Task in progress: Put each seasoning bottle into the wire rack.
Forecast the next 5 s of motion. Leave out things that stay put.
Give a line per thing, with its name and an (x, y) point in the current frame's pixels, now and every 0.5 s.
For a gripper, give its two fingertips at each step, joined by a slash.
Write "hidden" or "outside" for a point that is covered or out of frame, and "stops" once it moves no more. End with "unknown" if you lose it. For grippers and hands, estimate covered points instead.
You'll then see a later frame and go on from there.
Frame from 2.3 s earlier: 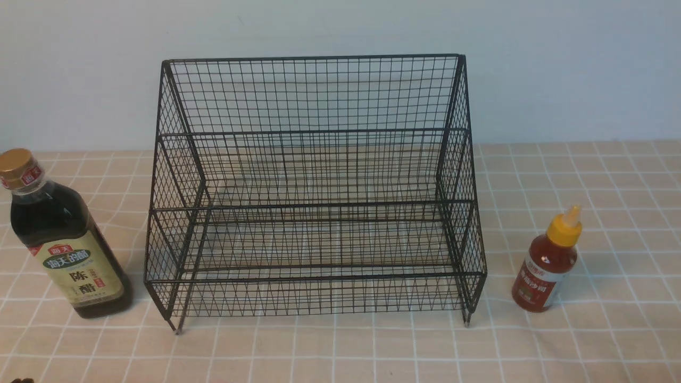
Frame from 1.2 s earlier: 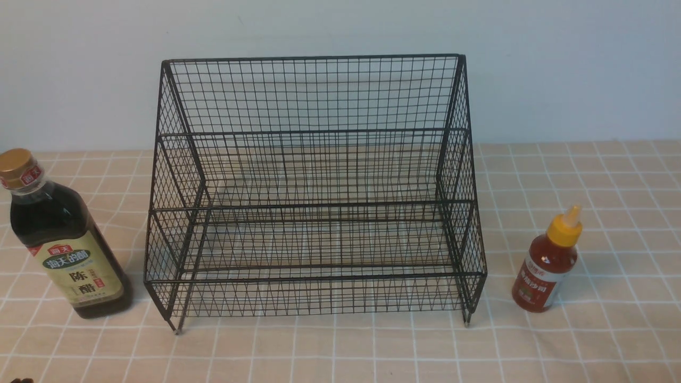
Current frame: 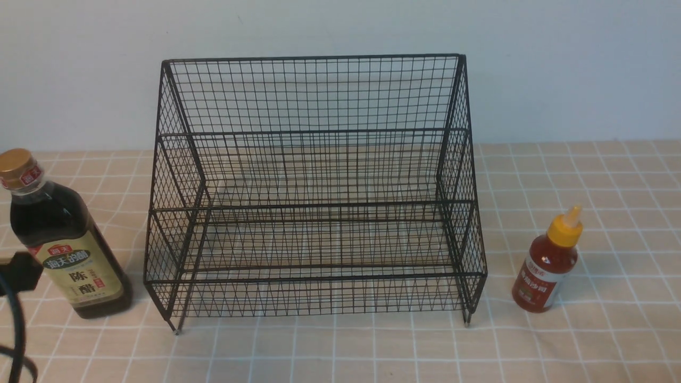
dark vinegar bottle: (66, 240) (66, 241) (66, 241) (93, 195) (138, 117) (159, 114) (180, 134) (202, 155) (223, 175) stops
robot's left gripper: outside outside/(56, 147) (2, 168)/(37, 161) outside/(20, 55) outside outside (144, 29)/(177, 29) (188, 85)/(217, 86) (213, 115)/(252, 121) (206, 56)/(238, 61) (167, 258)/(167, 258)

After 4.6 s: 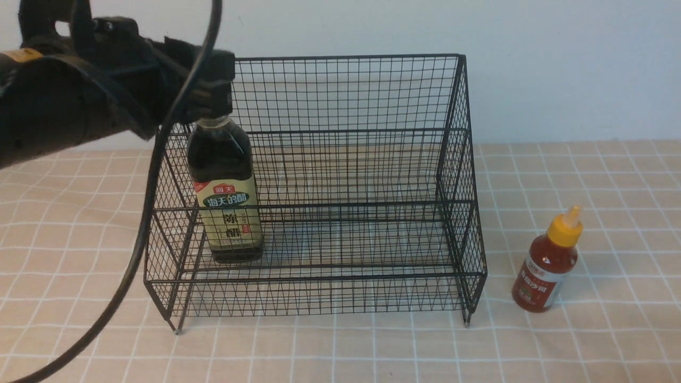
robot's left gripper: (214, 70)/(233, 73) (113, 266)/(113, 266) outside outside outside outside stops
robot's right gripper: outside outside outside outside outside outside outside outside outside outside (564, 184)/(605, 178)

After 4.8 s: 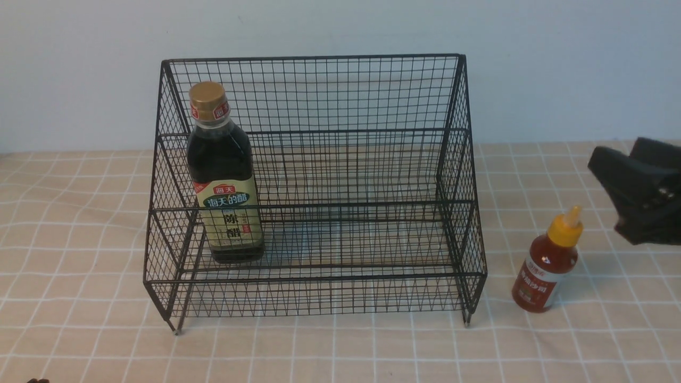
red sauce bottle with yellow cap: (547, 265) (546, 266) (538, 232) (527, 197) (491, 218) (454, 240) (434, 251) stops
robot's right gripper: (598, 159)/(635, 152) (542, 229)/(573, 224) (594, 149)/(622, 141) (532, 151)/(550, 131) (450, 160)/(466, 140) (422, 190)/(438, 176) (416, 211)/(432, 195) (444, 187)/(467, 173) (559, 60)/(575, 44) outside (662, 128)/(663, 128)

